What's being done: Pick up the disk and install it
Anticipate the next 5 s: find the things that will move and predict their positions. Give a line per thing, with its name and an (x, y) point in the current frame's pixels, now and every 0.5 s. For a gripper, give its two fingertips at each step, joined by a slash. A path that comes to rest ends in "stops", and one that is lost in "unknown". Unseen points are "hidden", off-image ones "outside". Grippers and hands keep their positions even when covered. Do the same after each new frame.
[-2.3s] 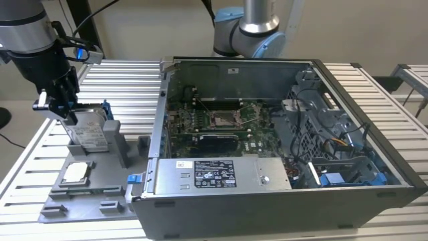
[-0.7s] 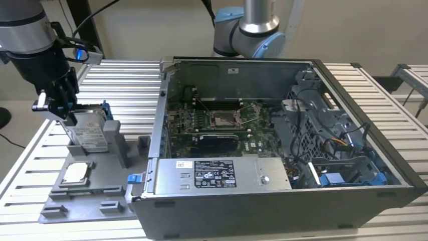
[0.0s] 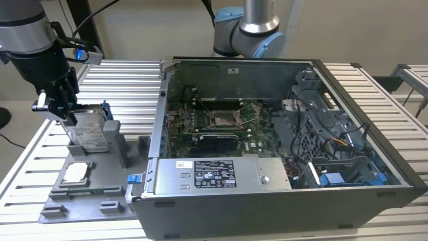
hard disk in blue caddy: (91, 129) (91, 129) (91, 128) (90, 126) (89, 125) (87, 121) (85, 118) (84, 116) (83, 115) (82, 112) (81, 110)
gripper: (72, 120)/(72, 120) (72, 120)/(72, 120) (72, 120)/(72, 120) (71, 118)/(71, 118) (70, 116)/(70, 116) (67, 111)/(67, 111) (66, 109)/(66, 109) (65, 107)/(65, 107) (64, 105)/(64, 105) (63, 102)/(63, 102) (61, 99)/(61, 99)

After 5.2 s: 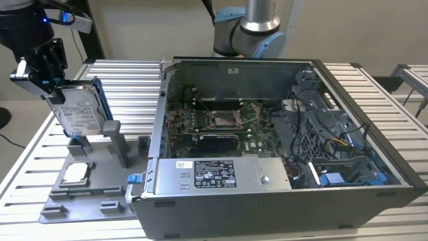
hard disk in blue caddy: (80, 109) (79, 106) (78, 104) (77, 101) (75, 97) (74, 94) (72, 91) (70, 88) (68, 83) (67, 79) (64, 74)
gripper: (60, 98)/(60, 98) (59, 95)/(59, 95) (58, 93)/(58, 93) (56, 89)/(56, 89) (54, 85)/(54, 85) (52, 82)/(52, 82) (50, 78)/(50, 78) (48, 74)/(48, 74) (46, 70)/(46, 70) (43, 65)/(43, 65) (41, 60)/(41, 60)

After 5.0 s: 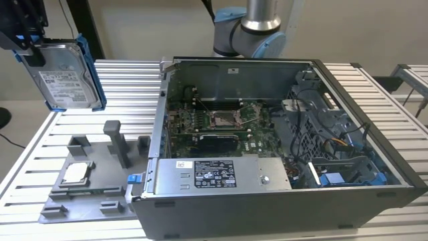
hard disk in blue caddy: (64, 74) (62, 70) (59, 64) (56, 58) (53, 53) (52, 49) (51, 47) (51, 47) (53, 47) (56, 47) (63, 47)
gripper: (41, 60)/(41, 60) (38, 54)/(38, 54) (34, 48)/(34, 48) (31, 41)/(31, 41) (27, 34)/(27, 34) (24, 29)/(24, 29) (24, 29)/(24, 29) (24, 29)/(24, 29) (26, 29)/(26, 29) (31, 29)/(31, 29) (38, 29)/(38, 29)

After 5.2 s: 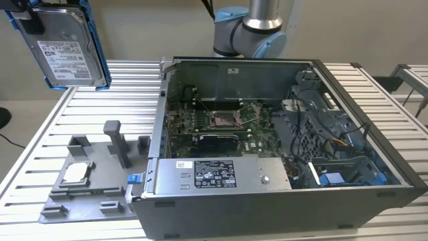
hard disk in blue caddy: (66, 47) (73, 47) (81, 47) (89, 47) (96, 47) (104, 47) (111, 47) (118, 47) (125, 47) (130, 47) (135, 47)
gripper: (41, 29)/(41, 29) (50, 29)/(50, 29) (58, 29)/(58, 29) (67, 29)/(67, 29) (75, 30)/(75, 30) (84, 30)/(84, 30) (92, 30)/(92, 30) (100, 30)/(100, 30) (107, 30)/(107, 30) (113, 30)/(113, 30) (119, 31)/(119, 31)

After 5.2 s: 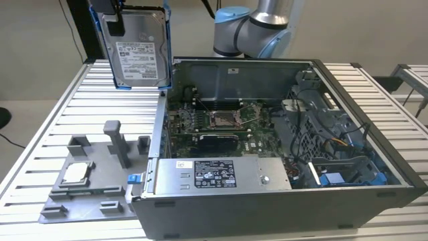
hard disk in blue caddy: (137, 47) (139, 47) (144, 47) (150, 47) (156, 48) (163, 48) (169, 48) (173, 48) (177, 48) (181, 48) (185, 48)
gripper: (120, 31)/(120, 31) (122, 31)/(122, 31) (128, 31)/(128, 31) (135, 31)/(135, 31) (142, 31)/(142, 31) (149, 31)/(149, 31) (155, 31)/(155, 31) (159, 31)/(159, 31) (162, 31)/(162, 31) (167, 32)/(167, 32) (172, 32)/(172, 32)

